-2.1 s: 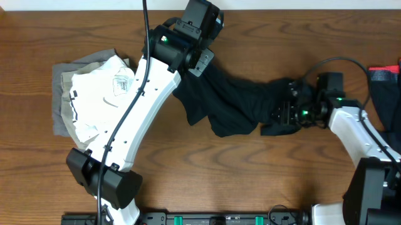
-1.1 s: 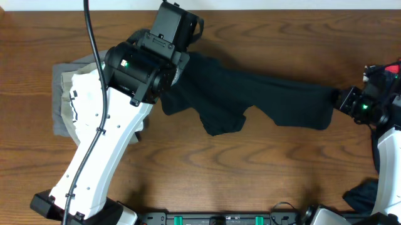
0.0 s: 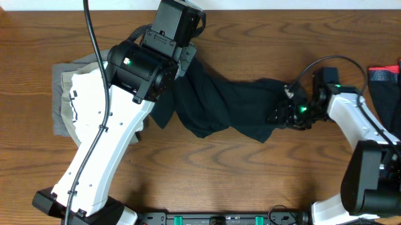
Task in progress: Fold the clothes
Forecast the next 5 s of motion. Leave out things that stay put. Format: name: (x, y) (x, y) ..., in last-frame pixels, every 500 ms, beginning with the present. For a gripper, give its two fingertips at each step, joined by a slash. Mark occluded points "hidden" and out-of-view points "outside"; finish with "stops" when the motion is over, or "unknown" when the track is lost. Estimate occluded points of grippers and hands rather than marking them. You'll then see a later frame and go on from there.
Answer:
black t-shirt: (224, 101) (224, 101) (224, 101) (224, 99) (224, 99) (225, 96) (223, 93) (222, 94) (222, 94) (222, 93) (230, 89)
robot's left gripper: (166, 41)/(167, 41) (167, 39)/(167, 39) (167, 39)/(167, 39) (167, 39)/(167, 39) (162, 46)/(162, 46) (169, 37)/(170, 37) (170, 35)/(171, 35) (170, 35)/(171, 36) (170, 35)/(171, 35) (174, 36)/(174, 36) (168, 34)/(168, 34)
robot's right gripper: (269, 118)/(281, 122) (257, 140)/(267, 142) (258, 137)/(267, 139) (266, 136)/(266, 136) (321, 115)/(321, 115) (321, 103)/(321, 103) (306, 85)/(313, 89) (296, 95)/(306, 98) (289, 99)/(296, 102) (284, 99)/(284, 99) (337, 75)/(337, 75)

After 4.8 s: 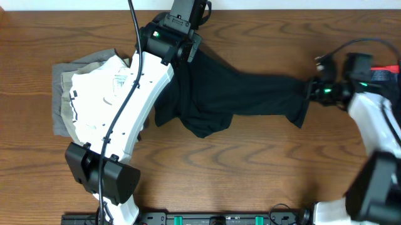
black t-shirt: (222, 92) (239, 86) (241, 105) (242, 108) (243, 111) stops
robot's left gripper: (173, 36)/(173, 36) (161, 33)/(162, 33) (167, 94)/(168, 94) (165, 125)/(178, 128) (186, 129)/(203, 134) (193, 140)/(205, 151) (185, 137)/(199, 146) (188, 138)/(204, 147) (188, 145)/(198, 151) (196, 148)/(200, 150) (193, 147)/(203, 152)
robot's right gripper: (299, 88)/(299, 88) (354, 73)/(354, 73) (347, 85)/(347, 85) stops

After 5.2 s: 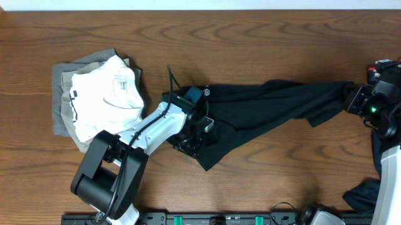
black t-shirt: (244, 114) (243, 113) (240, 104) (236, 94) (237, 100) (254, 95) (248, 98) (237, 127) (255, 122) (257, 106) (259, 91)
robot's left gripper: (190, 153)/(198, 157) (191, 153)/(192, 154) (167, 75)/(167, 75) (114, 37)/(115, 37) (76, 30)/(78, 31) (144, 14)/(145, 15) (138, 54)/(140, 55) (90, 72)/(92, 73) outside/(191, 0) (177, 11)/(185, 14) (162, 25)/(180, 31)
robot's right gripper: (346, 86)/(346, 86) (347, 84)/(347, 84) (353, 85)/(353, 85) (383, 64)/(383, 64) outside outside outside outside (376, 39)/(376, 39) (329, 39)/(333, 41) (329, 54)/(342, 61)

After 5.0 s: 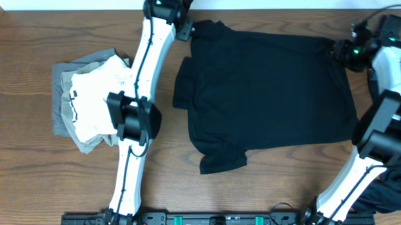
black t-shirt: (259, 91) (259, 91) (259, 91) (258, 91) (257, 92) (249, 93) (250, 93) stops
robot's left gripper: (163, 24)/(181, 30) (168, 45)/(189, 48) (174, 89)/(191, 91) (175, 102)/(190, 104) (168, 101)/(169, 101) (158, 98)/(158, 98) (158, 99)/(158, 99) (149, 95)/(161, 97) (150, 85)/(173, 85) (183, 143)/(202, 151) (183, 167)/(201, 174)
robot's right gripper: (327, 53)/(340, 59) (327, 45)/(337, 50) (309, 68)/(319, 73) (319, 56)/(331, 59) (325, 65)/(339, 69) (329, 108)/(331, 110) (345, 130)/(345, 130) (339, 122)/(344, 128) (347, 99)/(355, 106) (334, 100)/(344, 107) (335, 102)/(346, 110)

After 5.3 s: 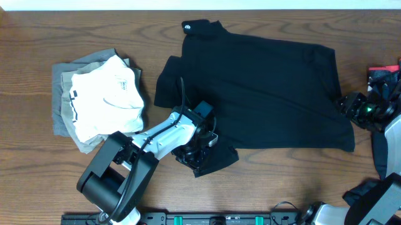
black t-shirt: (253, 94) (251, 96) (251, 96) (251, 96) (251, 98) (251, 104) (252, 95) (252, 91) stops
robot's left gripper: (191, 166)/(199, 171) (191, 176)/(192, 176) (193, 166)/(194, 166) (191, 166)/(192, 167) (191, 167)/(191, 168) (186, 169)/(187, 169) (180, 125)/(180, 126) (190, 89)/(190, 89) (183, 78)/(183, 79) (184, 69)/(186, 70) (163, 71)/(183, 77)
robot's right gripper: (336, 102)/(346, 110) (336, 108)/(344, 115) (358, 135)/(368, 147) (345, 147)/(351, 158) (344, 150)/(344, 150) (365, 137)/(365, 137) (370, 120)/(370, 120) (358, 112)/(358, 112) (359, 110)/(359, 110) (358, 110)/(359, 111) (355, 101)/(363, 112)

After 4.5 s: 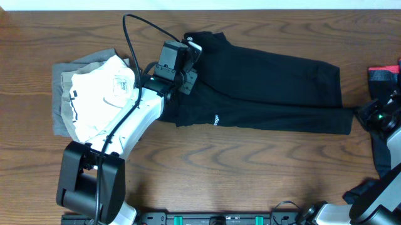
robot's left gripper: (184, 69)/(186, 70) (163, 71)/(183, 77) (164, 49)/(190, 55) (169, 65)/(192, 70) (169, 67)/(192, 71) (169, 67)/(192, 71) (169, 67)/(192, 71) (165, 69)/(188, 72) (152, 16)/(181, 20) (174, 30)/(195, 32) (182, 33)/(197, 34)
robot's right gripper: (358, 110)/(359, 111) (355, 101)/(363, 112) (341, 64)/(355, 74) (331, 67)/(343, 76) (324, 77)/(330, 82) (332, 61)/(332, 61) (347, 49)/(347, 49) (340, 57)/(346, 63) (347, 45)/(356, 54) (345, 44)/(357, 53) (332, 46)/(344, 53)

